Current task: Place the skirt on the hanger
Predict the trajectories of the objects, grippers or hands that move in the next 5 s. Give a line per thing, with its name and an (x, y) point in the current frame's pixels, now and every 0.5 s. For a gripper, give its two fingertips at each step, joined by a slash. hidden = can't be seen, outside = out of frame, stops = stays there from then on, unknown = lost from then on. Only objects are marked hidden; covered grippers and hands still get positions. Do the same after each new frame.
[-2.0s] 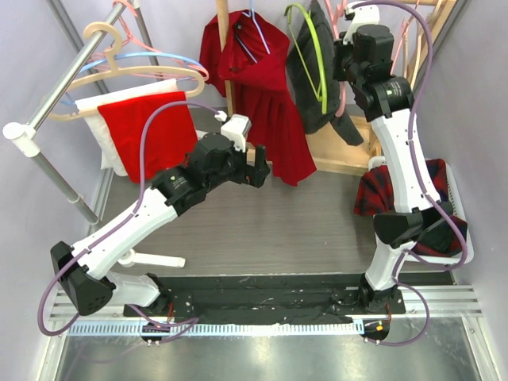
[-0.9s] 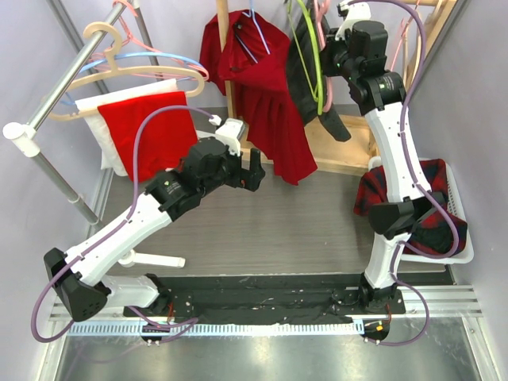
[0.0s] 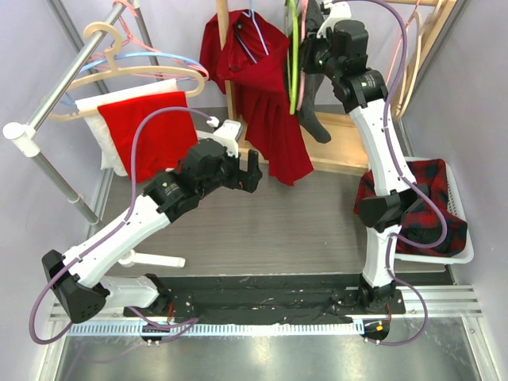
pink plastic hanger: (302, 48) (308, 120) (325, 147) (325, 147) (324, 146) (322, 145) (320, 143) (316, 141) (327, 124) (343, 93) (354, 57)
dark grey dotted garment: (306, 78) (308, 130) (315, 148) (315, 148) (315, 148) (314, 148) (314, 147) (313, 146) (317, 138) (323, 118) (329, 88)
robot's right gripper: (293, 54)/(300, 54) (315, 46)/(338, 48) (320, 114)/(340, 116) (323, 177)/(337, 180) (313, 184)/(325, 189) (315, 185)/(316, 186) (320, 178)/(323, 179) (313, 177)/(313, 177) (330, 153)/(331, 153) (351, 124)/(352, 124) (366, 93)/(366, 93)

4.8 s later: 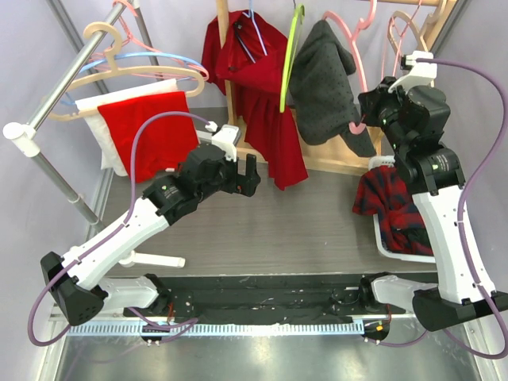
red plaid skirt: (411, 205) (411, 205) (411, 205) (411, 205) (411, 205) (411, 205) (411, 205) (411, 205) (411, 205) (408, 192) (390, 175)
pink plastic hanger: (354, 60) (353, 51) (326, 50) (298, 50) (306, 50) stops
dark grey dotted garment: (327, 90) (333, 81) (314, 79) (296, 77) (306, 89) stops
robot's left gripper: (231, 170)/(260, 178) (231, 170)/(260, 178) (231, 170)/(260, 178) (229, 170)/(258, 178) (225, 170)/(254, 178) (217, 183)/(245, 190) (222, 203)/(249, 209) (224, 204)/(250, 210) (227, 206)/(253, 212) (225, 204)/(251, 210) (221, 197)/(248, 202)
robot's right gripper: (364, 95)/(365, 95) (365, 76)/(365, 76) (348, 75)/(349, 75) (302, 73)/(311, 73) (327, 89)/(361, 94) (345, 181)/(375, 189) (372, 198)/(398, 213) (409, 202)/(425, 227) (406, 220)/(409, 227) (429, 179)/(429, 179) (437, 125)/(437, 125)

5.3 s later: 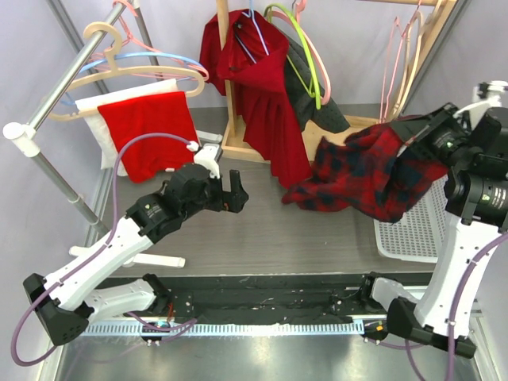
red plaid skirt: (371, 172) (326, 189) (305, 200) (303, 208) (302, 208) (302, 209) (286, 209) (271, 210) (269, 209) (268, 204) (267, 200)
robot's left gripper: (219, 190)/(247, 195) (222, 185)/(251, 189) (238, 188)/(264, 195) (281, 210)/(307, 222) (298, 202)/(324, 213) (303, 208)/(303, 208) (257, 199)/(258, 199) (222, 186)/(223, 186) (227, 184)/(228, 184) (228, 183)/(228, 183) (218, 186)/(219, 186)
robot's right gripper: (394, 125)/(394, 125) (336, 131)/(337, 131) (309, 183)/(309, 183) (310, 182)/(310, 182) (309, 187)/(310, 187) (308, 188)/(313, 191) (306, 191)/(326, 196) (321, 211)/(340, 213) (297, 229)/(311, 231) (294, 230)/(295, 230) (316, 207)/(316, 207)

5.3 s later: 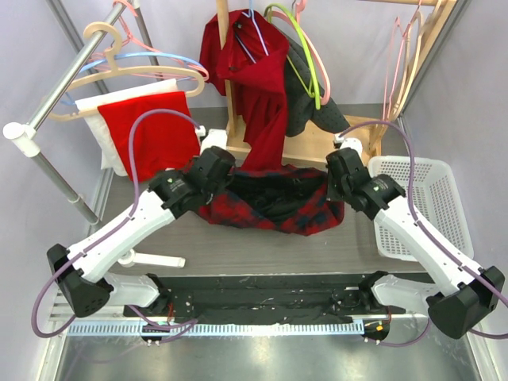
red plaid skirt: (267, 197) (262, 199) (262, 211) stops
pink wire hanger: (395, 64) (395, 64) (395, 64) (395, 64) (394, 64) (389, 65) (384, 65) (383, 63) (383, 61) (379, 92) (372, 136)
robot's left gripper: (216, 179)/(216, 179) (207, 142)/(207, 142) (230, 185)/(231, 185) (241, 211)/(241, 211) (241, 197)/(241, 198) (244, 197)/(244, 197) stops
robot's right gripper: (334, 189)/(334, 189) (358, 131)/(358, 131) (341, 202)/(341, 202) (327, 209)/(338, 210) (361, 100)/(385, 107) (417, 73)/(434, 82) (409, 72)/(421, 78) (413, 51)/(438, 64) (406, 71)/(409, 72) (413, 71)/(414, 71) (425, 65)/(426, 66)

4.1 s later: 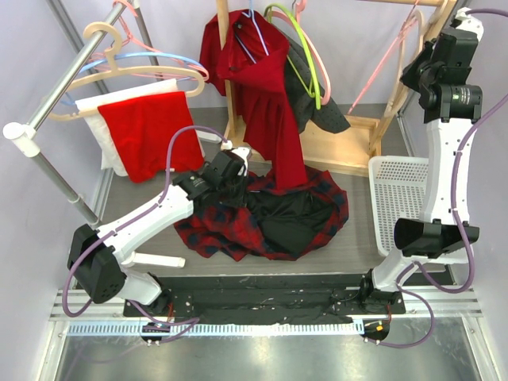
red plaid skirt: (262, 214) (262, 214) (262, 214) (262, 213) (260, 213) (258, 212) (254, 210) (249, 210) (244, 210) (241, 210) (239, 208)
beige plastic hanger: (410, 57) (413, 59) (417, 60) (409, 78) (387, 131) (363, 158) (335, 140) (316, 170) (296, 200) (276, 206) (272, 207)
pink wire hanger: (383, 60) (377, 104) (371, 148) (382, 190) (357, 185) (341, 181) (341, 181) (341, 182) stops
robot's left gripper: (245, 200)/(245, 200) (246, 200)/(246, 200) (246, 200)/(246, 200) (246, 200)/(247, 200) (243, 197)/(244, 197) (235, 176)/(236, 176) (229, 176)/(229, 176) (215, 184)/(216, 184) (216, 184)/(216, 184) (231, 189)/(232, 189) (232, 191)/(246, 195)
robot's right gripper: (410, 71)/(410, 72) (416, 68)/(417, 68) (424, 68)/(426, 69) (408, 93)/(409, 93) (368, 171)/(369, 171) (381, 174)/(382, 174) (357, 173)/(358, 172) (325, 203)/(326, 202) (318, 213)/(319, 212) (293, 214)/(294, 213) (282, 214)/(282, 214)

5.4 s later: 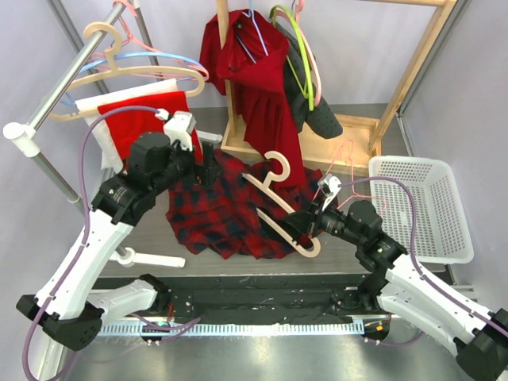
red plaid skirt: (237, 207) (237, 209) (234, 212) (231, 214) (232, 218) (235, 220) (238, 220) (240, 220) (237, 219) stops
beige plastic hanger: (268, 207) (268, 212) (266, 220) (263, 228) (262, 232) (264, 237) (270, 247) (275, 253) (278, 244) (282, 236) (283, 236)
robot's left gripper: (194, 160)/(223, 167) (208, 165)/(228, 188) (222, 182)/(232, 198) (234, 205)/(237, 215) (241, 216)/(242, 224) (240, 212)/(243, 219) (244, 218)/(246, 222) (243, 211)/(245, 213) (237, 186)/(240, 188) stops
robot's right gripper: (284, 216)/(285, 216) (284, 224)/(285, 223) (283, 232)/(283, 231) (283, 240)/(283, 239) (283, 242)/(283, 241) (283, 232)/(285, 229) (267, 216)/(271, 208) (281, 224)/(290, 215) (282, 230)/(294, 222) (299, 228)/(312, 225) (294, 229)/(297, 228)

